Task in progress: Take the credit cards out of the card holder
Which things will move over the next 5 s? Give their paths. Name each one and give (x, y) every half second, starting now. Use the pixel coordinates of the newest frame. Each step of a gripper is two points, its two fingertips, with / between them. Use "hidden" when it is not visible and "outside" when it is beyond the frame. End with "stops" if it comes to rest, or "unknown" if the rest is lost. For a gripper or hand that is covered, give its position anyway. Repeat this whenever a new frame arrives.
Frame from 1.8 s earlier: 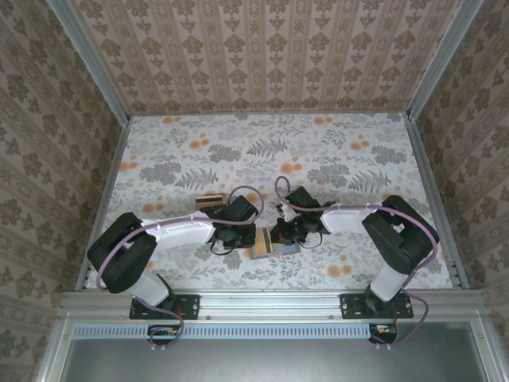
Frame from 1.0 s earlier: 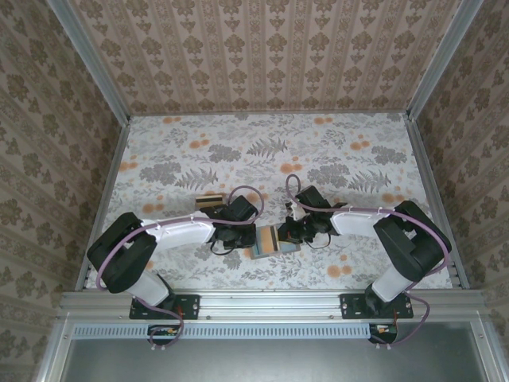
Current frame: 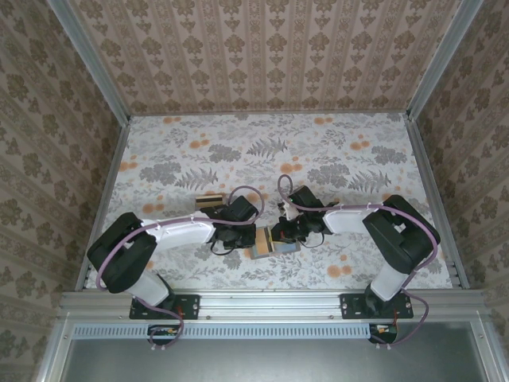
gold card with black stripe: (264, 241) (273, 237) (285, 231) (281, 222) (256, 195) (227, 182) (208, 190) (210, 198) stops
robot's left gripper: (249, 243)/(249, 243) (249, 243)/(249, 243) (249, 243)/(249, 243) (239, 226)/(248, 225) (178, 222)/(206, 212) (142, 245)/(171, 230) (139, 249)/(168, 232) (138, 249)/(168, 233) (138, 251)/(168, 235) (141, 249)/(170, 233) (175, 235)/(202, 221)
robot's right gripper: (270, 240)/(271, 240) (278, 236)/(279, 236) (291, 230)/(291, 230) (290, 219)/(291, 219) (261, 194)/(261, 194) (232, 181)/(232, 181) (211, 188)/(212, 187) (213, 196)/(213, 195) (215, 198)/(215, 198) (214, 200)/(217, 192) (242, 185)/(249, 178)

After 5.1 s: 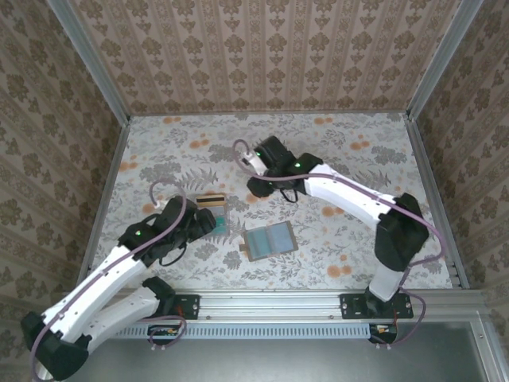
robot's left gripper: (183, 233)/(208, 220) (226, 234)/(242, 228) (239, 236)/(250, 232) (241, 243)/(251, 239) (246, 243)/(255, 240) (250, 238)/(262, 236) (244, 241)/(268, 238) (245, 240)/(269, 238) (244, 241)/(267, 238) (244, 242)/(267, 240) (251, 241)/(274, 240)
robot's right gripper: (252, 187)/(260, 181) (292, 224)/(301, 222) (290, 237)/(296, 237) (284, 241)/(290, 240) stops

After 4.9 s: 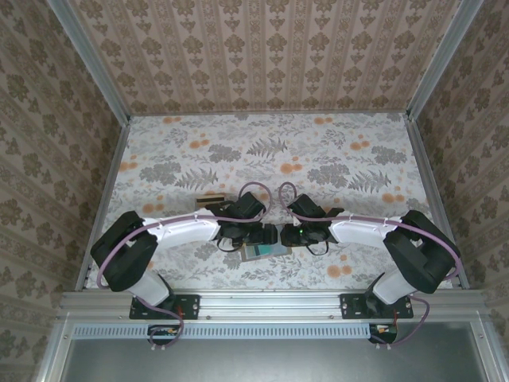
robot's left gripper: (250, 241)/(272, 240) (257, 236)/(279, 236) (251, 235)/(270, 235) (242, 242)/(245, 242) stops
robot's right gripper: (283, 241)/(289, 241) (283, 241)/(291, 240) (287, 237)/(295, 237) (271, 234)/(279, 233) (266, 244)/(273, 243) (258, 244)/(265, 244) (260, 246)/(264, 246) (266, 244)/(267, 244) (265, 243)/(269, 243) (261, 243)/(265, 244) (268, 239)/(269, 239)

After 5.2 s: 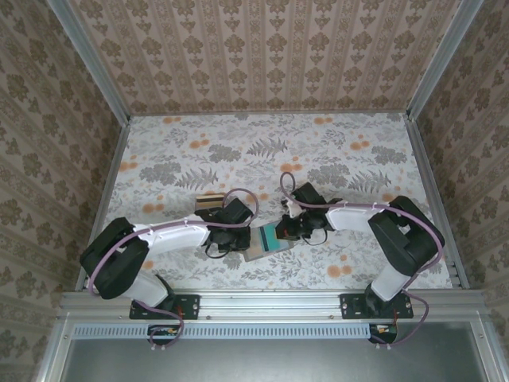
teal card with black stripe: (270, 238) (250, 229) (230, 221) (211, 213) (212, 220) (212, 224) hidden hidden hidden hidden hidden
robot's left gripper: (244, 246)/(244, 246) (243, 240)/(244, 240) (190, 218)/(217, 207) (156, 237)/(183, 223) (148, 247)/(175, 231) (148, 248)/(176, 232) (165, 245)/(189, 230) (209, 237)/(224, 230) (237, 237)/(247, 233) (242, 241)/(250, 238) (249, 239)/(256, 238)
robot's right gripper: (276, 237)/(276, 237) (281, 225)/(282, 225) (252, 202)/(252, 202) (216, 210)/(216, 210) (218, 217)/(218, 216) (217, 223)/(219, 215) (228, 211)/(233, 204) (279, 221)/(287, 218) (287, 233)/(294, 232) (284, 234)/(289, 234) (284, 234)/(288, 234)

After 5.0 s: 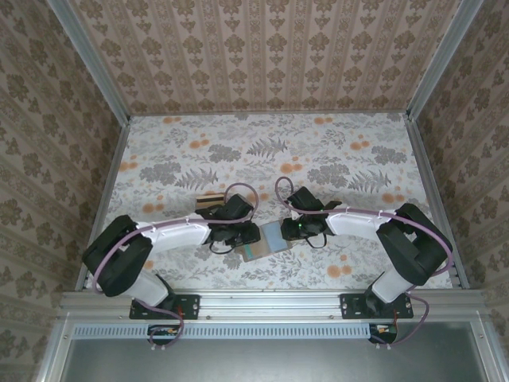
robot's left gripper: (249, 239)/(256, 238) (253, 238)/(261, 237) (268, 230)/(276, 228) (271, 218)/(279, 217) (242, 233)/(249, 232) (243, 240)/(249, 238) (241, 239)/(247, 238) (243, 241)/(251, 240) (249, 238)/(261, 236) (248, 235)/(273, 232) (250, 235)/(274, 232)

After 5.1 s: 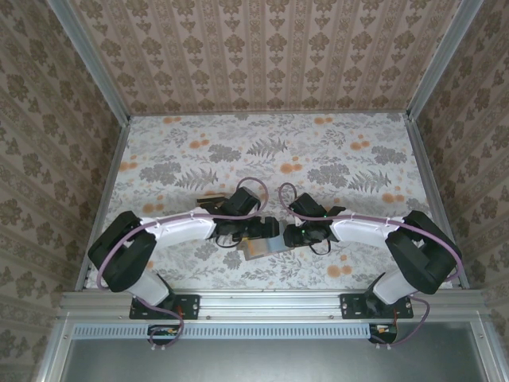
gold card with printed face: (255, 242) (255, 242) (255, 242) (256, 242) (257, 242) (258, 241) (260, 240) (262, 239) (263, 238) (272, 235) (279, 224)
robot's left gripper: (251, 235)/(275, 232) (267, 226)/(289, 224) (249, 232)/(255, 231) (242, 240)/(243, 240) (244, 240)/(244, 240) (244, 240)/(244, 240) stops
robot's right gripper: (287, 241)/(294, 240) (293, 239)/(301, 238) (283, 231)/(290, 231) (263, 238)/(268, 238) (263, 241)/(268, 241) (264, 241)/(266, 241) (269, 238)/(270, 238) (265, 238)/(270, 239) (268, 238)/(269, 238) (279, 234)/(280, 234) (289, 225)/(289, 225)

